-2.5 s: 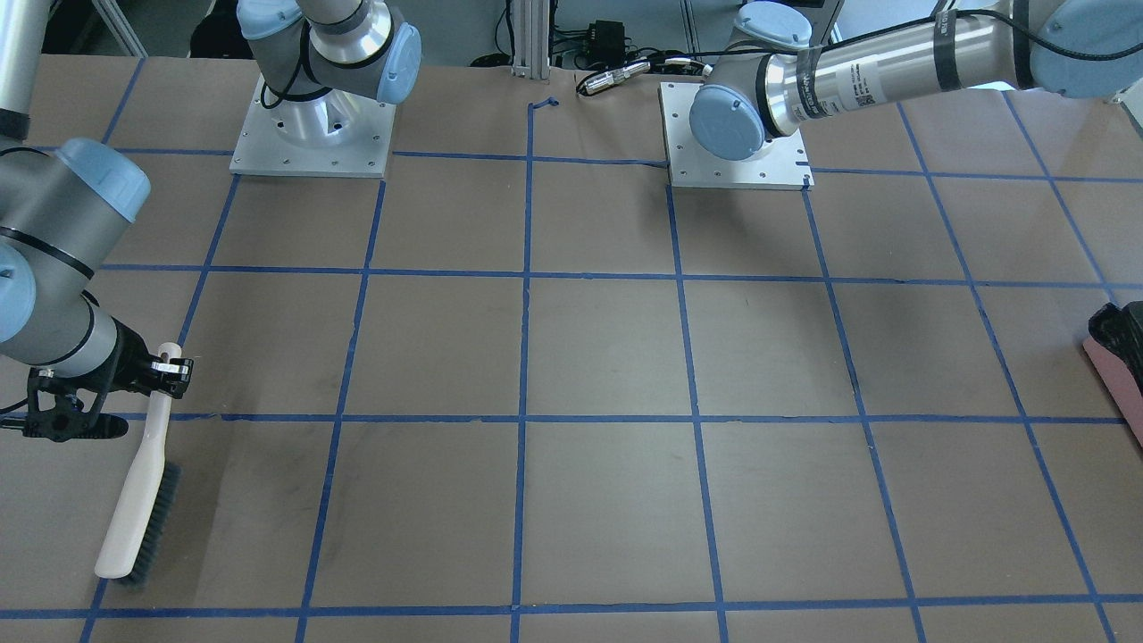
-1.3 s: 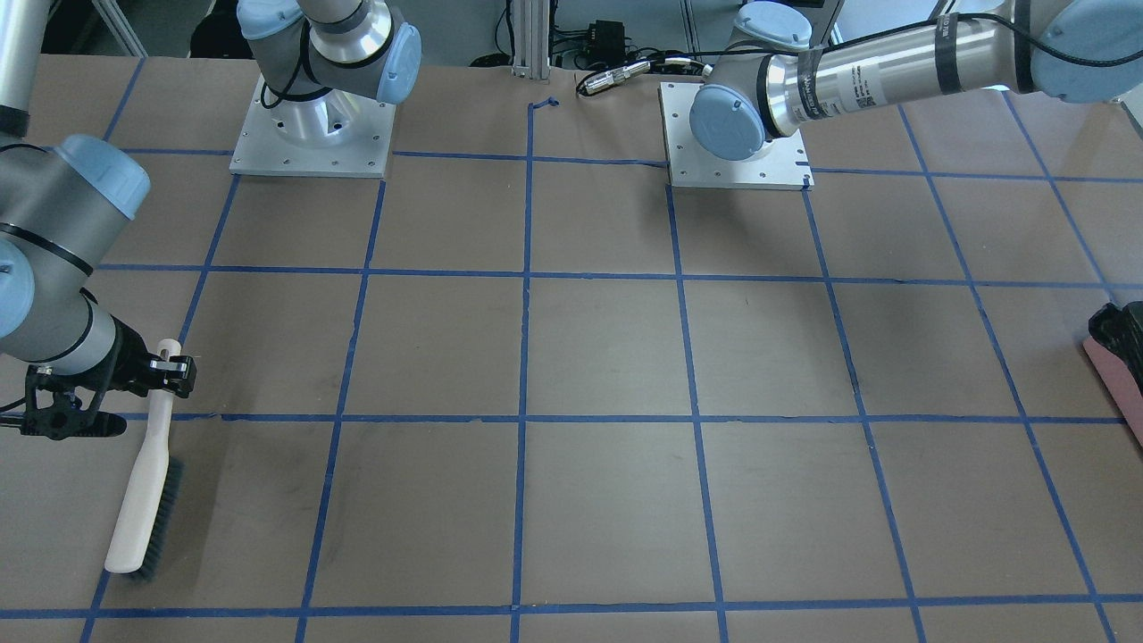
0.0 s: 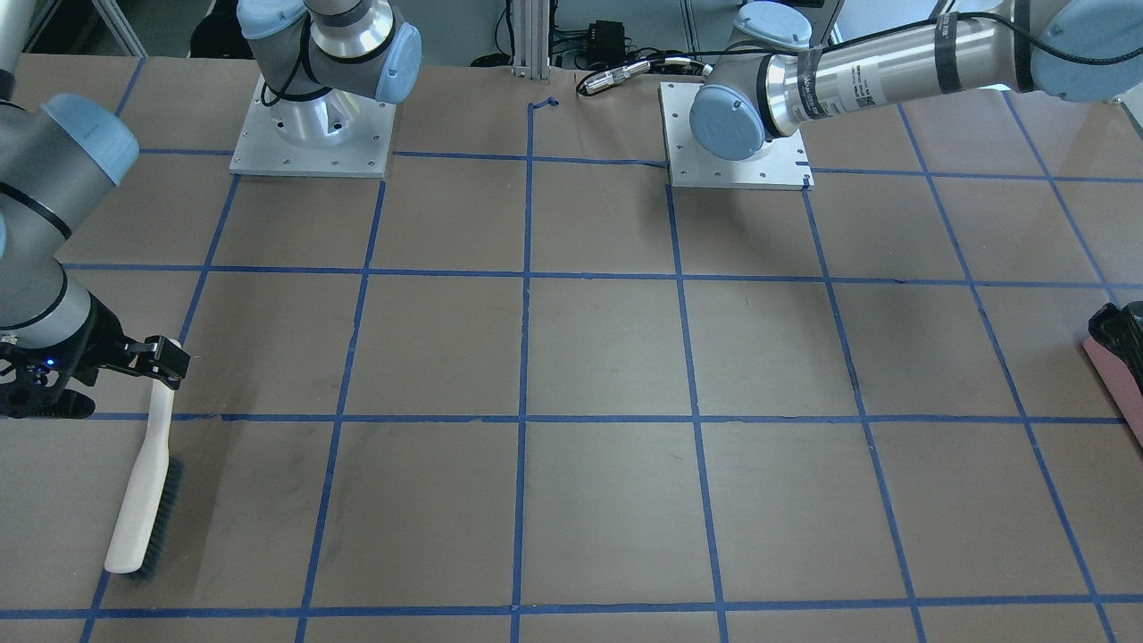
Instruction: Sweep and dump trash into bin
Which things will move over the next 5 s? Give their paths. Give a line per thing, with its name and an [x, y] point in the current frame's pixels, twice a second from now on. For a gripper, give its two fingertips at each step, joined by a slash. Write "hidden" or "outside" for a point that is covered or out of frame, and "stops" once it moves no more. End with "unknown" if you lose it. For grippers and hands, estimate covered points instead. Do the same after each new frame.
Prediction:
robot's right gripper: [174, 383]/[98, 379] [168, 364]/[86, 360] [188, 344]/[107, 343] [191, 336]/[110, 336] [194, 326]/[113, 327] [199, 323]/[118, 325] [199, 315]/[118, 319] [210, 315]/[130, 320] stops

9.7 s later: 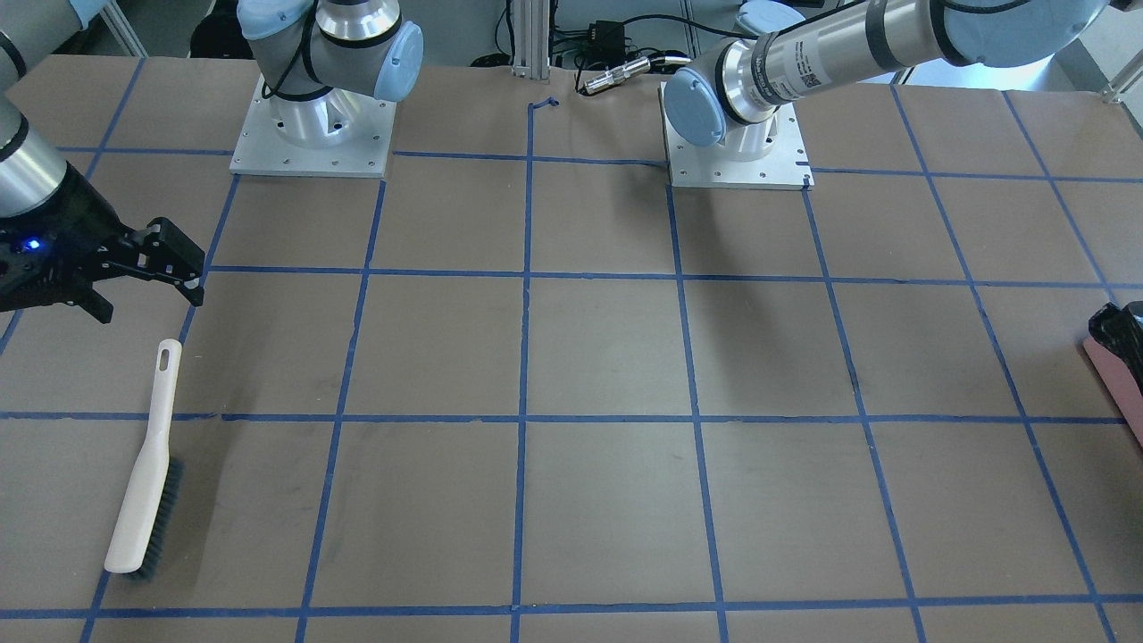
white dustpan: hidden hidden hidden hidden [923, 570] [887, 561] [844, 551] [801, 540] [776, 523] [765, 511] [766, 510]
robot's left gripper: outside outside outside outside [1046, 540]/[1064, 573] [963, 526]/[971, 557] [937, 528]/[940, 558] [902, 524]/[907, 553] [865, 498]/[869, 525] [860, 489]/[864, 516] [861, 480]/[867, 520]
robot's right gripper: [198, 301]/[112, 316] [171, 276]/[78, 285] [247, 238]/[151, 249] [335, 230]/[242, 245] [331, 227]/[238, 239] [315, 240]/[219, 249] [323, 222]/[228, 232] [337, 208]/[246, 221] [336, 207]/[245, 220] [328, 206]/[236, 221] [316, 205]/[222, 222]

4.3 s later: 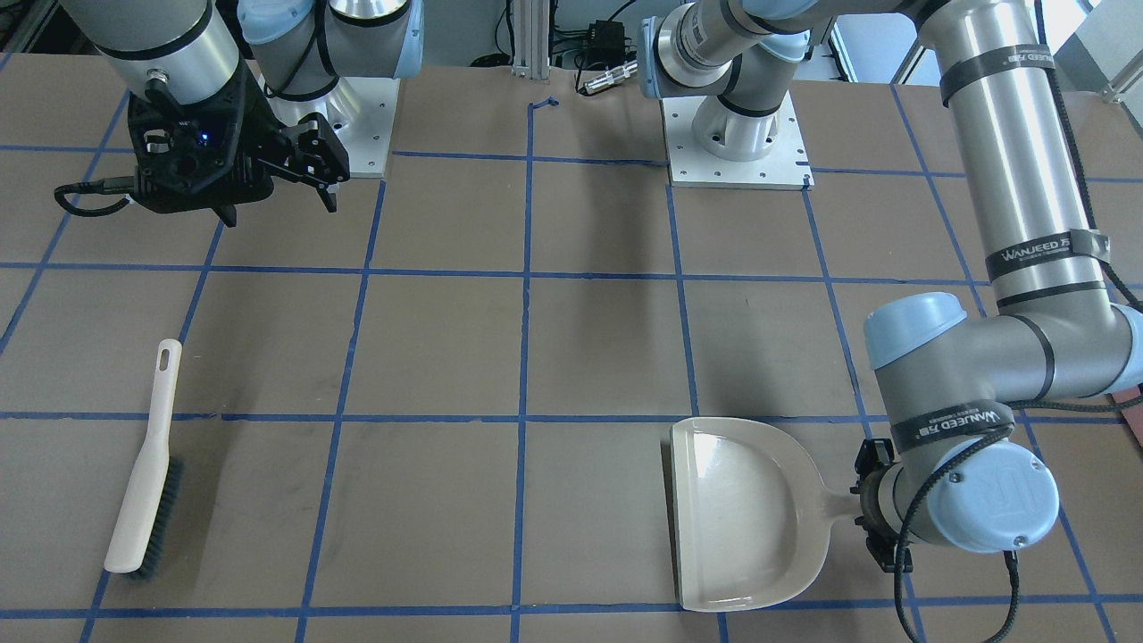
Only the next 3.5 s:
robot's left gripper: [859, 492]/[863, 519] [861, 485]/[866, 514] [866, 472]/[875, 527] [935, 489]/[963, 576] [1061, 468]/[1071, 563] [1015, 386]/[974, 458] [895, 337]/[807, 362] [825, 280]/[735, 287]
robot's right gripper: [332, 207]/[240, 220] [316, 204]/[223, 222] [316, 209]/[223, 227] [319, 224]/[223, 243] stops

